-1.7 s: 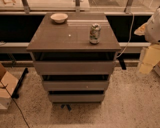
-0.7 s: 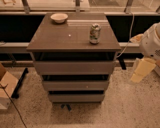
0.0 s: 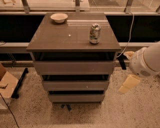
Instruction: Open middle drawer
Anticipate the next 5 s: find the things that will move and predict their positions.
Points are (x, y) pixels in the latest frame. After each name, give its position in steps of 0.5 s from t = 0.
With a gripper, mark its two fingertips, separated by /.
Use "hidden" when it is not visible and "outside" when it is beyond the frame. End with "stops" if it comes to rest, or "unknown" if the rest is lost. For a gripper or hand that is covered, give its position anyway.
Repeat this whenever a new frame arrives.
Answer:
robot gripper: (124, 54)/(120, 93) (118, 60)/(112, 95) (115, 64)/(108, 95) (113, 67)/(105, 96) (111, 71)/(102, 98) (107, 73)/(97, 99) (103, 76)/(94, 99) (100, 77)/(92, 99) (98, 79)/(90, 97) (97, 77)/(89, 95) (96, 77)/(89, 93)

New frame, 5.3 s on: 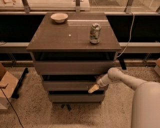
gray wooden drawer: (76, 84) (75, 85) (75, 86) (75, 88) (75, 88) (75, 89) (75, 89) (75, 89) (75, 89) (75, 91) (75, 94)
robot gripper: (95, 77)/(89, 92) (94, 80)/(90, 92) (93, 83)/(91, 92) (93, 86)/(91, 92) (93, 88)/(92, 95) (94, 90)/(92, 97) (97, 86)/(92, 102) (97, 87)/(92, 103) (96, 88)/(92, 104) (95, 93)/(93, 104) (97, 98)/(94, 112)

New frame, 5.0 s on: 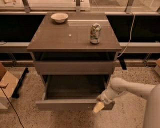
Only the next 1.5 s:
gray wooden drawer: (75, 94) (75, 98) (75, 102) (75, 104)
robot gripper: (97, 98)/(94, 112) (98, 105)/(95, 118) (100, 112)/(95, 124) (101, 117)/(96, 127)

